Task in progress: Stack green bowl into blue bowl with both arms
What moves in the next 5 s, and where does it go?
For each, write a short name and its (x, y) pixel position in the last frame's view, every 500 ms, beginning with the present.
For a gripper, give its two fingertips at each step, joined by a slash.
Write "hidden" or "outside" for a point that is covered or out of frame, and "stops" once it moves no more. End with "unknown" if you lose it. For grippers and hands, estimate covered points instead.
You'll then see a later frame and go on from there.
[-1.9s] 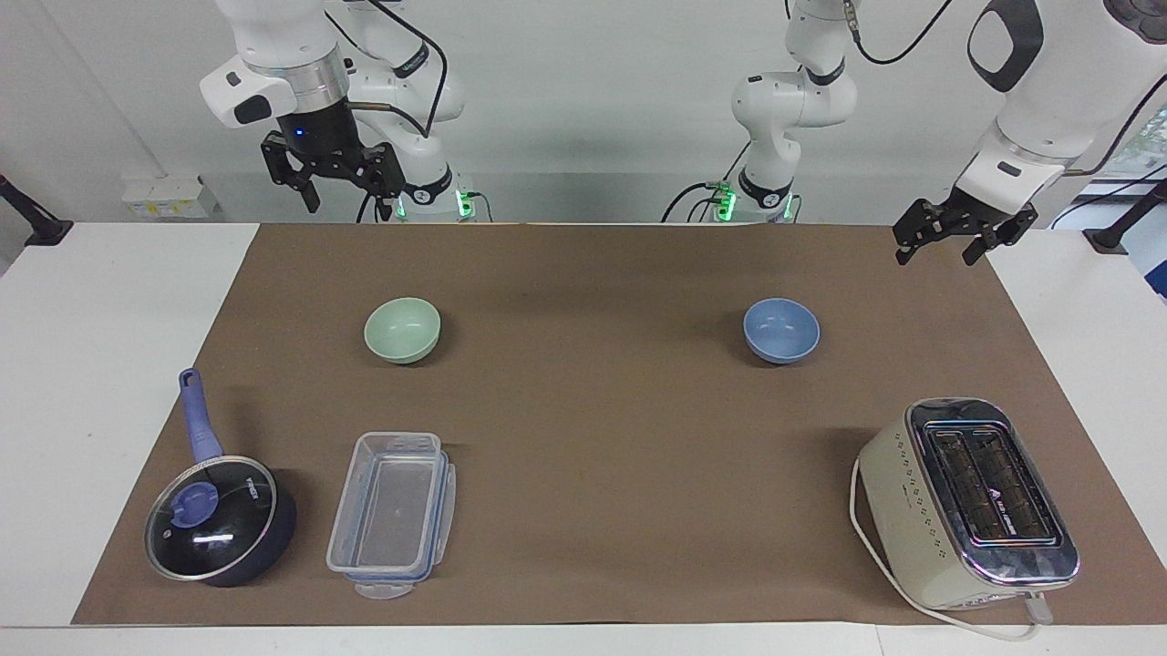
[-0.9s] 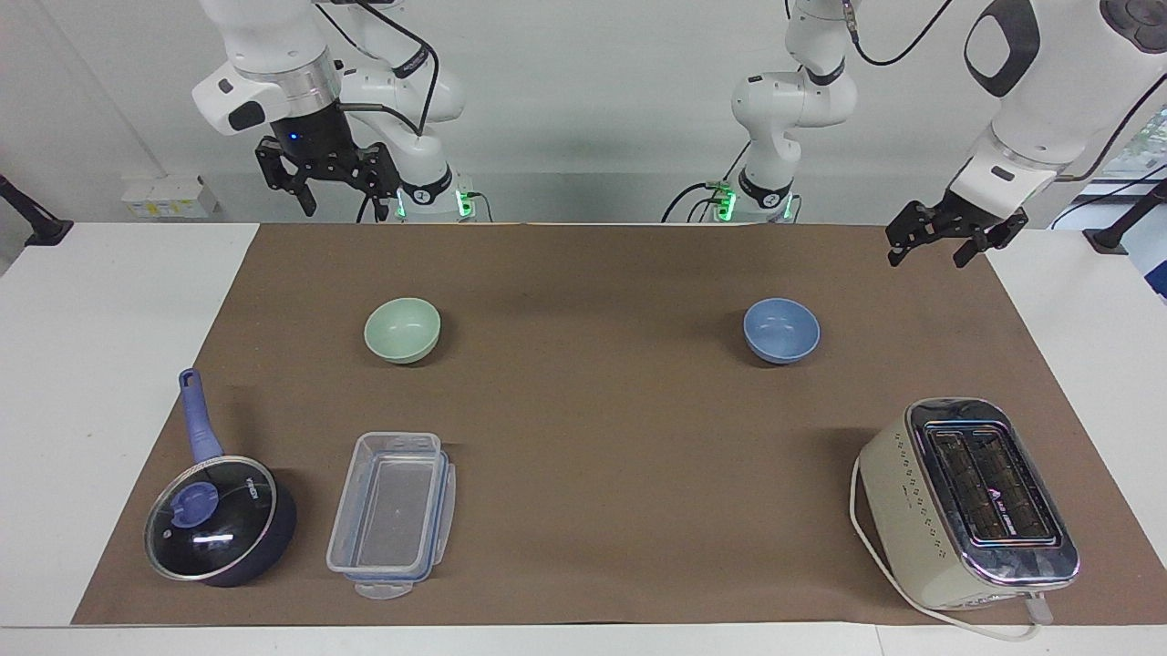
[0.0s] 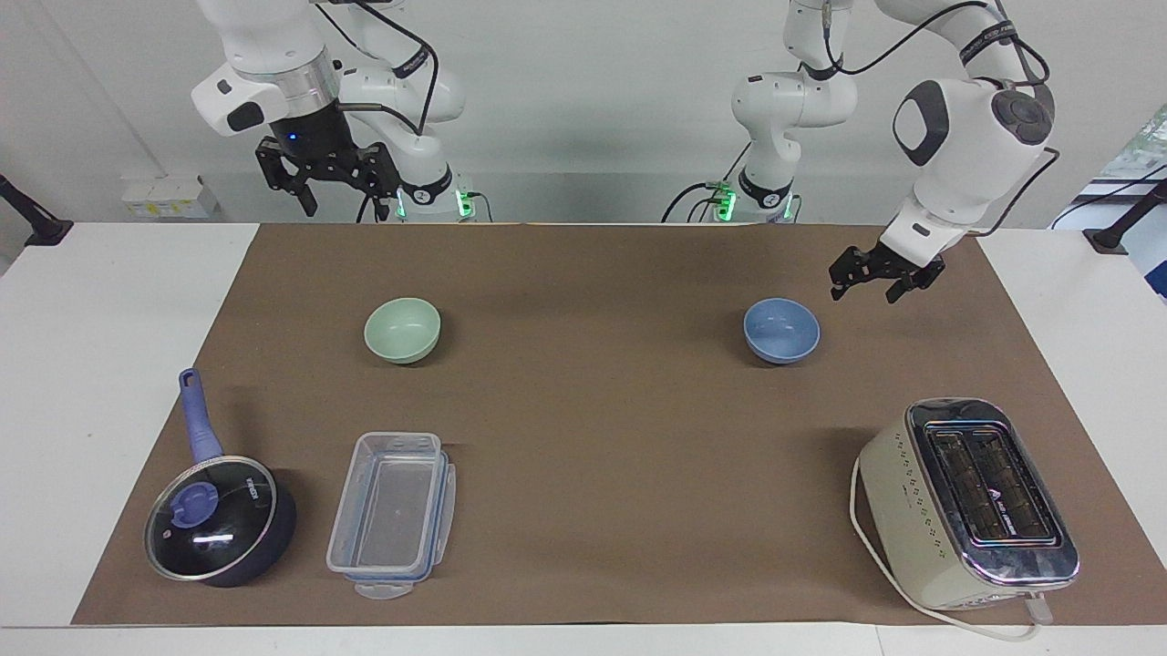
blue bowl: (780, 330) (780, 330) (780, 330) (763, 328) (759, 323) (720, 313) (643, 306) (622, 310) stops
robot's left gripper: (841, 296)/(893, 297) (810, 317)/(858, 318) (780, 328)/(819, 331) (798, 333)/(800, 333) (803, 330)/(804, 330) (755, 320)/(756, 320) (675, 315)/(676, 315) (653, 315)/(657, 315) (668, 317)/(707, 317) (757, 333)/(804, 330) (853, 302)/(911, 301)
robot's right gripper: (315, 210)/(382, 214) (314, 210)/(382, 214) (314, 210)/(381, 214) (312, 210)/(380, 215) (310, 210)/(377, 215) (309, 210)/(376, 215) (308, 210)/(375, 215) (302, 210)/(368, 216) (302, 210)/(368, 216) (300, 218)/(366, 223) (286, 255)/(350, 258)

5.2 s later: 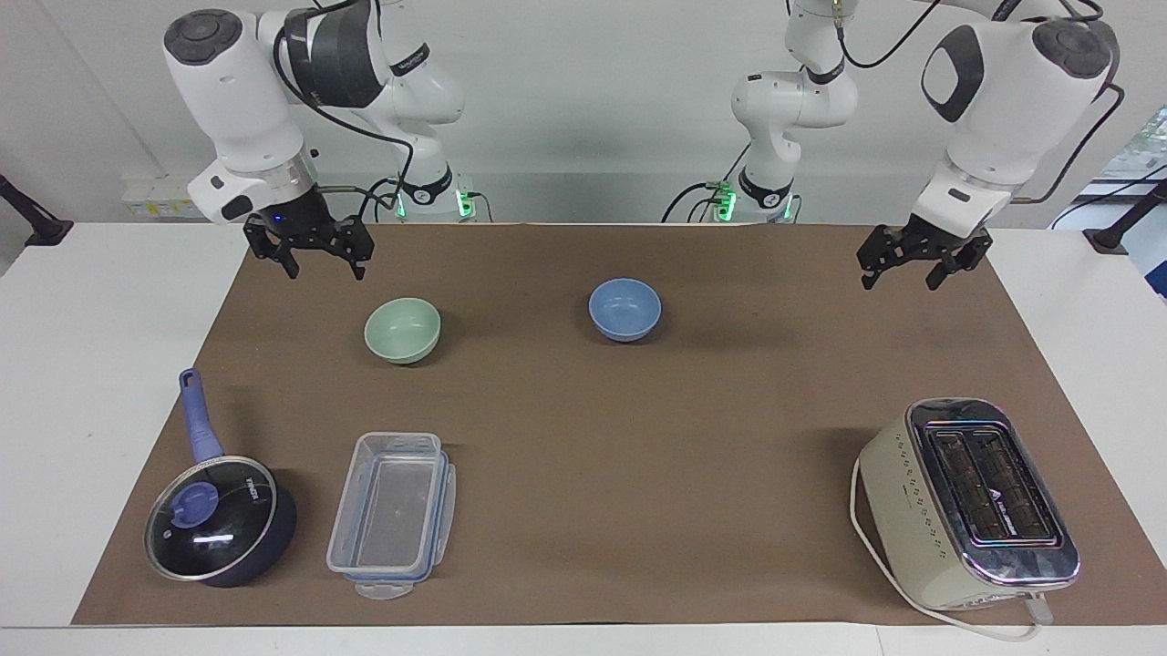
green bowl: (401, 330) (401, 330) (401, 330) (401, 330) (402, 329) (415, 317) (480, 282) (577, 266) (618, 274) (625, 287) (625, 296)
robot's right gripper: (297, 274)/(358, 275) (309, 312)/(363, 310) (328, 327)/(378, 323) (342, 338)/(389, 334) (368, 340)/(391, 337) (380, 325)/(383, 325) (449, 289)/(452, 289) (549, 269)/(551, 269) (585, 284)/(587, 283) (593, 295)/(595, 295) (593, 301)/(596, 301)

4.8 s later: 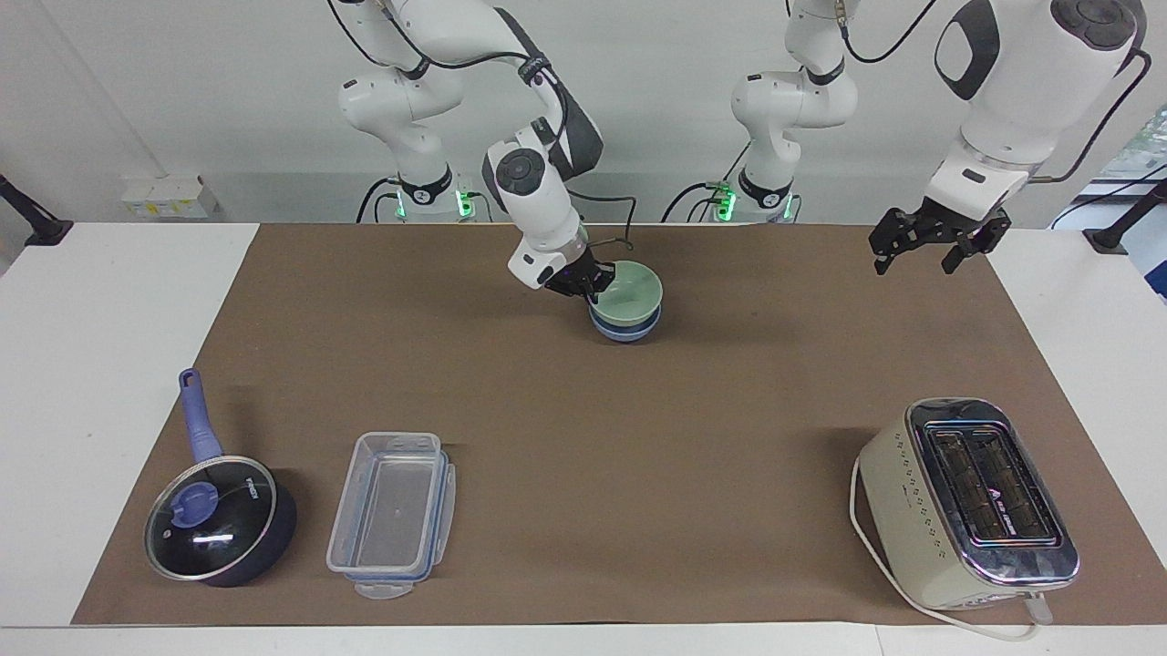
robot's right gripper: (592, 301)/(594, 300) (589, 301)/(604, 298) (586, 300)/(608, 297) (507, 283)/(550, 276) (409, 259)/(467, 256) (345, 211)/(413, 214) (318, 217)/(388, 220) stops

